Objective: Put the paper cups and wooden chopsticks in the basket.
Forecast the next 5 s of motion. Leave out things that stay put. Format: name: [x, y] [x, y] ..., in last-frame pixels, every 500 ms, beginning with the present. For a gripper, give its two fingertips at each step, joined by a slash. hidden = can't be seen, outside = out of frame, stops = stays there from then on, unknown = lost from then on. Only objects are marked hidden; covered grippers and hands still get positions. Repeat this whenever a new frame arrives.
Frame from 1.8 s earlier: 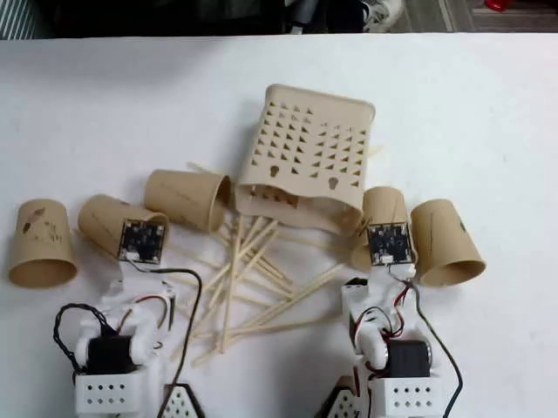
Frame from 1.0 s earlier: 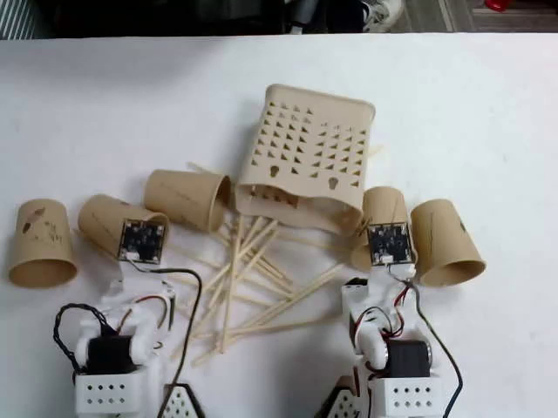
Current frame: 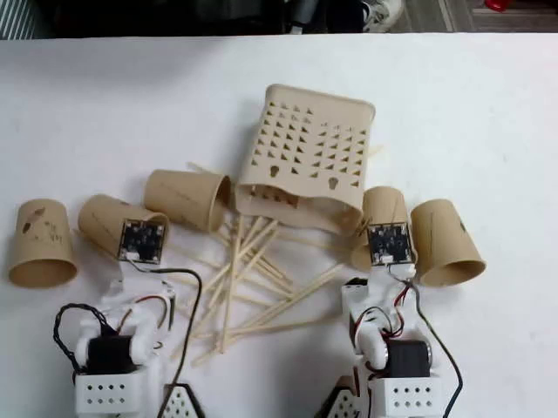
beige perforated basket: [305, 159] [305, 159] [305, 159] [305, 159] [304, 157] [301, 144] [290, 176] [288, 195] [301, 157] [319, 135] [338, 129]
brown paper cup: [446, 243] [446, 243] [446, 243] [446, 243] [446, 243] [446, 243] [447, 242] [454, 241] [459, 241] stops
brown paper cup: [384, 229] [384, 229] [384, 229] [384, 229] [385, 230] [390, 233] [393, 239] [400, 251] [403, 256] stops
wooden chopstick: [232, 284] [232, 284] [232, 284] [232, 284] [236, 285] [258, 293] [264, 299] [262, 313] stops
right gripper: [377, 280]/[385, 280] [377, 266]/[391, 261] [372, 246]/[399, 224] [345, 222]/[381, 184] [319, 199]/[354, 158] [319, 180]/[338, 154] [310, 192]/[323, 171] [310, 188]/[321, 172] [326, 153]/[338, 138] [345, 129]/[356, 114] [357, 110]/[374, 91]

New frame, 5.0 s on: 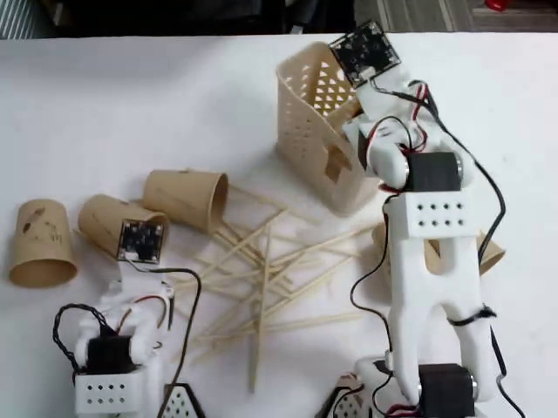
beige perforated basket: [338, 129] [340, 131] [333, 139] stops
brown paper cup: [461, 241] [461, 241] [461, 241] [461, 241] [461, 241] [461, 241] [461, 241] [461, 241] [461, 241] [462, 222] [448, 178]
brown paper cup: [404, 259] [404, 259] [404, 259] [404, 259] [404, 259] [404, 259] [404, 260] [404, 260] [405, 266] [450, 257] [448, 249]
right gripper: [357, 110]/[374, 91] [333, 128]/[373, 89] [329, 153]/[367, 112] [332, 160]/[370, 120] [370, 178]/[417, 140] [419, 233]/[479, 195] [415, 255]/[465, 218] [410, 278]/[452, 241] [417, 274]/[463, 239] [456, 249]/[489, 233] [462, 187]/[481, 177]

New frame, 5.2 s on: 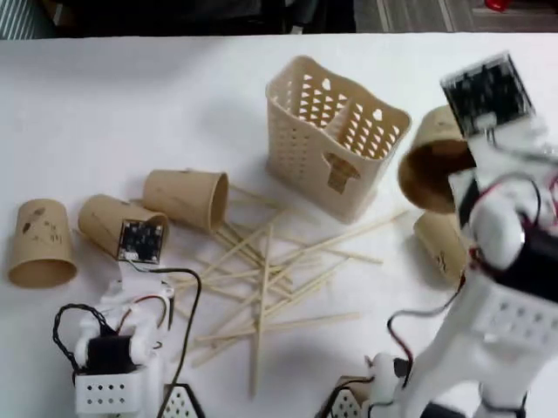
brown paper cup: [442, 160] [415, 137] [380, 120] [370, 127] [361, 133] stops
brown paper cup: [447, 246] [447, 246] [447, 246] [447, 246] [447, 246] [447, 246] [447, 247] [449, 253] [468, 255] [484, 212] [479, 152]
right gripper: [464, 163]/[478, 155] [442, 137]/[456, 132] [411, 121]/[425, 116] [402, 124]/[420, 119] [411, 141]/[434, 133] [459, 206]/[487, 190] [457, 262]/[482, 246] [455, 269]/[472, 256] [475, 257]/[487, 247] [496, 214]/[508, 205] [500, 159]/[513, 152]

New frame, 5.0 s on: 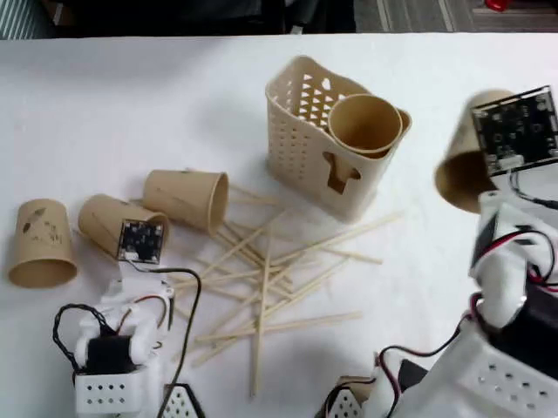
brown paper cup: [479, 152] [416, 132] [378, 128] [376, 122] [371, 122] [364, 126] stops
brown paper cup: [122, 229] [122, 229] [122, 229] [122, 229] [122, 229] [122, 229] [122, 229] [123, 229] [124, 228] [123, 226] [171, 205]
brown paper cup: [187, 199] [187, 199] [187, 199] [187, 199] [187, 199] [187, 199] [187, 199] [187, 199] [187, 199] [182, 211] [176, 227]
left gripper: [142, 283]/[133, 283] [142, 283]/[133, 283] [142, 283]/[133, 283] [142, 283]/[133, 283] [140, 280]/[131, 279] [137, 274]/[128, 273] [133, 236]/[125, 230] [140, 237]/[125, 222] [146, 237]/[125, 213] [135, 221]/[122, 206] [162, 189]/[152, 177]
right gripper: [500, 159]/[513, 152] [444, 138]/[457, 132] [410, 128]/[424, 123] [402, 120]/[418, 117] [396, 120]/[414, 117] [391, 125]/[412, 120] [392, 196]/[413, 189] [399, 214]/[419, 210] [405, 233]/[425, 230] [408, 242]/[427, 240] [415, 241]/[435, 240]

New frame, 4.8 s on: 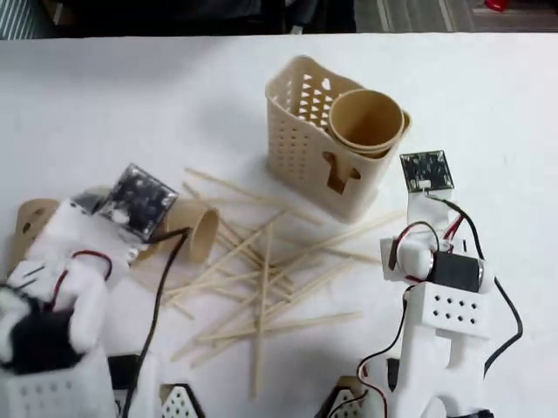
brown paper cup: [125, 223] [240, 178] [343, 138] [385, 120] [384, 116] [375, 114] [370, 118] [366, 121] stops
left gripper: [126, 207]/[115, 196] [217, 160]/[208, 150] [314, 118]/[306, 107] [366, 104]/[358, 94] [369, 92]/[361, 83] [359, 83]/[354, 73] [370, 87]/[367, 76] [377, 83]/[377, 71] [342, 89]/[346, 77] [283, 132]/[284, 120] [248, 168]/[244, 155]
right gripper: [408, 242]/[427, 240] [427, 239]/[446, 240] [438, 238]/[457, 240] stops

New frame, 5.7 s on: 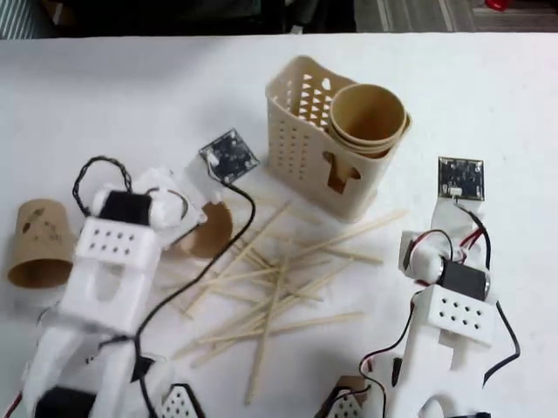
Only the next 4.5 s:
brown paper cup: [194, 226] [228, 157] [314, 110] [390, 104] [378, 110] [368, 115] stops
wooden chopstick: [269, 321] [294, 327] stops
left gripper: [200, 218]/[188, 205] [209, 128]/[201, 114] [286, 81]/[279, 67] [367, 84]/[359, 73] [364, 73]/[360, 61] [348, 70]/[348, 56] [268, 106]/[263, 88] [118, 193]/[92, 154] [58, 264]/[22, 228] [56, 266]/[30, 239]

